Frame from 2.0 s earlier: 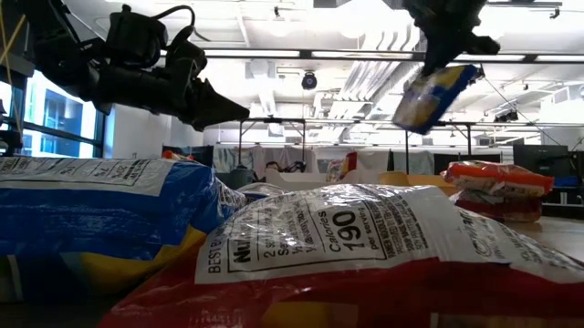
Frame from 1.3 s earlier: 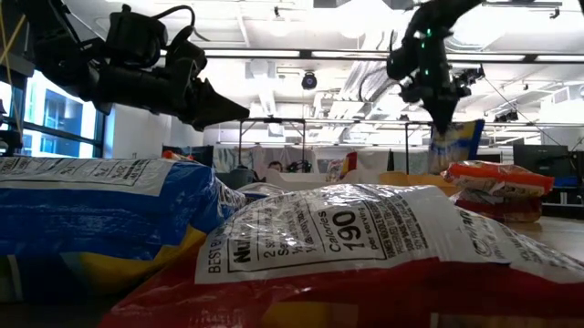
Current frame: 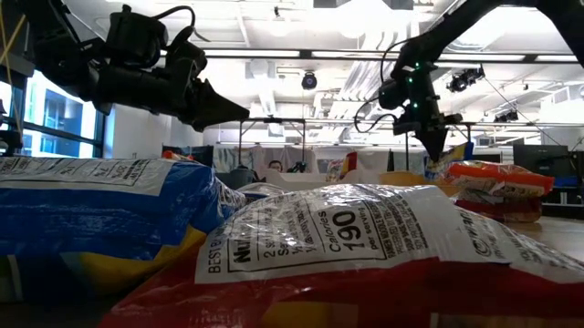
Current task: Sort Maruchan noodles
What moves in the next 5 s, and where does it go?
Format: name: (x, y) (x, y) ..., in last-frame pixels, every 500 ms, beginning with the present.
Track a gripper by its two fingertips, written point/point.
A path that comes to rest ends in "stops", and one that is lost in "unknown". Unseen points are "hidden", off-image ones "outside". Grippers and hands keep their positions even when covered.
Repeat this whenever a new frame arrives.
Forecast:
robot's left gripper: (250, 115)/(250, 115) (250, 115)/(250, 115) (250, 115)/(250, 115) (250, 115)/(250, 115) (250, 115)/(250, 115) (250, 115)/(250, 115) (250, 117)/(250, 117) (250, 117)/(250, 117) (272, 95)/(272, 95) (379, 98)/(380, 96) (435, 153)/(450, 133)
robot's right gripper: (437, 161)/(437, 161) (447, 166)/(447, 166) (446, 162)/(446, 162) (442, 162)/(442, 162) (441, 165)/(446, 162) (453, 165)/(466, 160) (461, 158)/(471, 153) (421, 107)/(422, 107) (390, 79)/(390, 79) (395, 55)/(396, 55) (396, 54)/(396, 54)

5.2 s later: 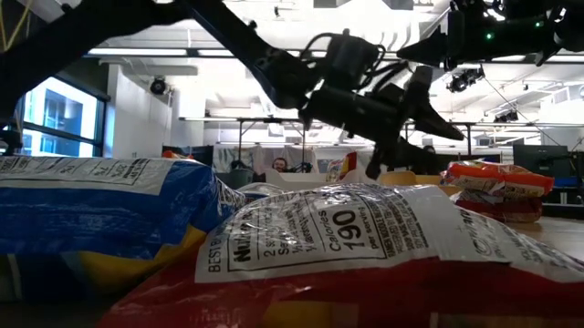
orange chicken ramen packet: (497, 179) (492, 180) (490, 179) (494, 180) (496, 182) (488, 181) (434, 184) (387, 177) (341, 168) (344, 160) (332, 158)
robot's left gripper: (446, 160)/(464, 139) (446, 177)/(465, 159) (437, 174)/(458, 161) (449, 172)/(469, 156) (459, 185)/(476, 169) (464, 171)/(464, 171) (389, 162)/(389, 162) (341, 150)/(341, 150) (324, 127)/(324, 127) (332, 115)/(332, 115) (330, 115)/(330, 115)
robot's right gripper: (396, 54)/(396, 54) (396, 54)/(396, 54) (396, 56)/(396, 56) (396, 56)/(396, 56) (396, 55)/(396, 55) (396, 56)/(396, 56) (396, 62)/(396, 62) (402, 86)/(401, 87) (413, 126)/(401, 145) (396, 169)/(381, 184) (371, 173)/(348, 192)

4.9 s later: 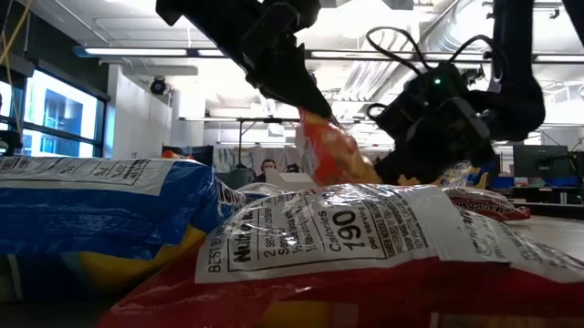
orange chicken ramen packet: (338, 158) (308, 161) (303, 167) (300, 161) (296, 159) (299, 161) (266, 151) (223, 139) (196, 139) (192, 158) (188, 170)
robot's left gripper: (330, 115)/(330, 115) (327, 117)/(327, 117) (285, 103)/(290, 94) (284, 145)/(300, 125) (294, 153)/(308, 132) (295, 170)/(306, 155) (279, 155)/(283, 148) (209, 118)/(215, 114) (199, 141)/(206, 141) (189, 162)/(196, 163) (192, 164)/(200, 167)
robot's right gripper: (378, 170)/(354, 189) (348, 175)/(343, 180) (335, 151)/(335, 151) (332, 144)/(332, 144) (324, 137)/(324, 137) (322, 137)/(322, 137) (315, 131)/(315, 131) (319, 149)/(319, 149) (320, 152)/(320, 152) stops

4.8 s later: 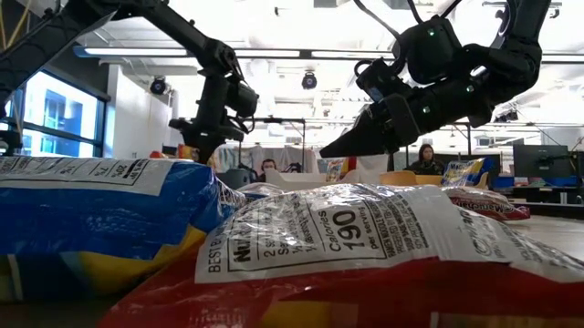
robot's left gripper: (191, 164)/(197, 166) (192, 171)/(202, 174) (189, 169)/(199, 174) (180, 164)/(191, 171) (190, 155)/(199, 163) (194, 131)/(204, 138) (204, 135)/(216, 132) (224, 109)/(224, 91) (227, 129)/(224, 109) (205, 55)/(170, 15) (58, 72)/(34, 61)
robot's right gripper: (321, 154)/(321, 154) (322, 155)/(322, 155) (322, 157)/(322, 157) (323, 158)/(323, 158) (323, 158)/(323, 158) (322, 158)/(322, 158) (323, 160)/(323, 160) (359, 188)/(355, 190) (362, 108)/(338, 124) (357, 127)/(346, 125) (347, 116)/(346, 116)

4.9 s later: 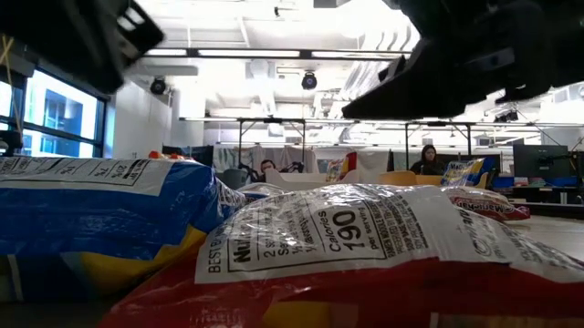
blue ramen packet: (100, 226) (100, 226) (123, 231) (154, 145) (194, 57) (221, 9) (226, 1) (230, 2) (238, 7) (255, 17) (268, 31)
red ramen packet: (360, 267) (360, 267) (373, 266) stops
robot's left gripper: (106, 87)/(90, 79) (29, 161)/outside (101, 204)/outside (64, 201)/(55, 206) (180, 18)/(180, 18) outside outside outside outside outside (255, 8)/(255, 7)
robot's right gripper: (346, 111)/(345, 111) (353, 125)/(353, 125) (357, 129)/(357, 129) (360, 128)/(359, 128) (349, 94)/(335, 97) (272, 21)/(276, 17) outside outside outside outside (284, 16)/(281, 32)

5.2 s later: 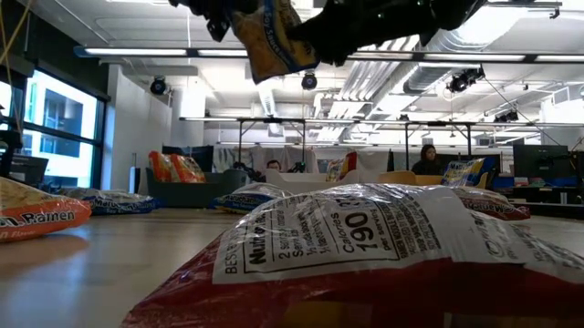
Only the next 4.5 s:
blue ramen packet: (273, 36) (277, 45) (279, 46) (281, 44) (283, 39) (285, 39) (338, 58) (417, 118) (436, 155) (435, 172)
robot's left gripper: (256, 13)/(256, 13) (261, 27)/(261, 26) (261, 27)/(261, 27) (263, 25)/(263, 25) (265, 19)/(264, 18) (267, 19)/(265, 12) (250, 42)/(248, 33) (243, 60)/(241, 52) stops
robot's right gripper: (287, 34)/(288, 49) (292, 53)/(296, 64) (293, 53)/(294, 61) (290, 42)/(292, 54) (289, 37)/(289, 45) (289, 39)/(289, 42) (310, 46)/(312, 48) (417, 116)/(422, 116) (435, 150)/(441, 150) (436, 170)/(442, 170)

